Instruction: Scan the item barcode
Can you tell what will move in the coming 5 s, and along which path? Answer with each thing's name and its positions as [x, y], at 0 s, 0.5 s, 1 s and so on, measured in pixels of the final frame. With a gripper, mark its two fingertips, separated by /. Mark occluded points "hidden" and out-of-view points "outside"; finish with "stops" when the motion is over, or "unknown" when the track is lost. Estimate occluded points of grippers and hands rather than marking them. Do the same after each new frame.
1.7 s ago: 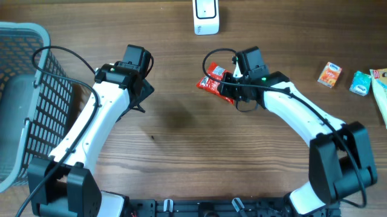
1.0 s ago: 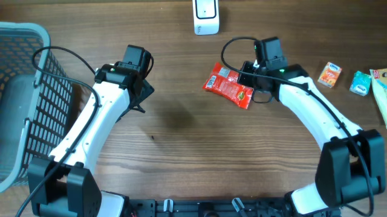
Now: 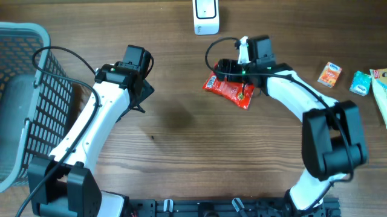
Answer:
red snack bag: [229, 86] [235, 89] [236, 92] [232, 93] [230, 93] [229, 92] [229, 92] hidden [228, 2] [227, 3] [271, 11]
robot's left gripper: [114, 112]/[139, 93] [114, 112]/[139, 93] [114, 112]/[139, 93] [134, 97]/[156, 77] [200, 95]/[211, 87] [219, 96]/[225, 90] [220, 96]/[230, 86] [165, 96]/[183, 78] [161, 95]/[179, 77] stops
robot's right gripper: [215, 70]/[237, 72] [259, 52]/[287, 55] [239, 91]/[252, 94] [230, 94]/[246, 96] [229, 92]/[243, 96] [226, 90]/[237, 95] [231, 95]/[231, 95] [262, 30]/[265, 29] outside [214, 4]/[215, 1] [288, 5]/[290, 3]

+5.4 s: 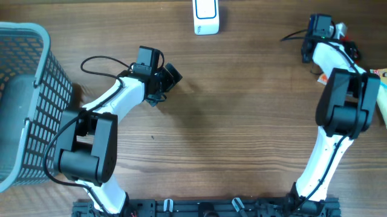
red snack bag: [347, 53] [345, 63] stops
robot's left gripper: [161, 95]/[179, 77] [161, 95]/[179, 77] [148, 78]/[173, 65] [100, 136]/[132, 122] [100, 136]/[132, 122] [100, 136]/[132, 122] [100, 136]/[132, 123] [100, 136]/[132, 123] [100, 136]/[132, 123] [100, 136]/[132, 123] [103, 111]/[135, 110]
robot's right gripper: [343, 61]/[362, 56] [349, 16]/[383, 32] [308, 84]/[338, 98] [295, 102]/[323, 114] [288, 102]/[311, 118] [295, 108]/[328, 111] [273, 119]/[306, 109] [267, 114]/[299, 106] [276, 111]/[309, 109] [279, 111]/[312, 109] [279, 111]/[312, 109]

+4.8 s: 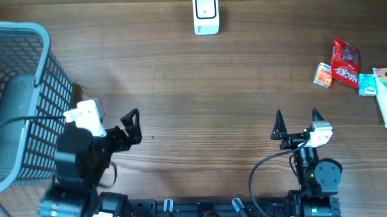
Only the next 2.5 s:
robot's left gripper: [103, 116]/[135, 110] [97, 110]/[129, 109] [102, 111]/[134, 112] [106, 114]/[138, 116] [100, 115]/[133, 115] [100, 115]/[133, 115]

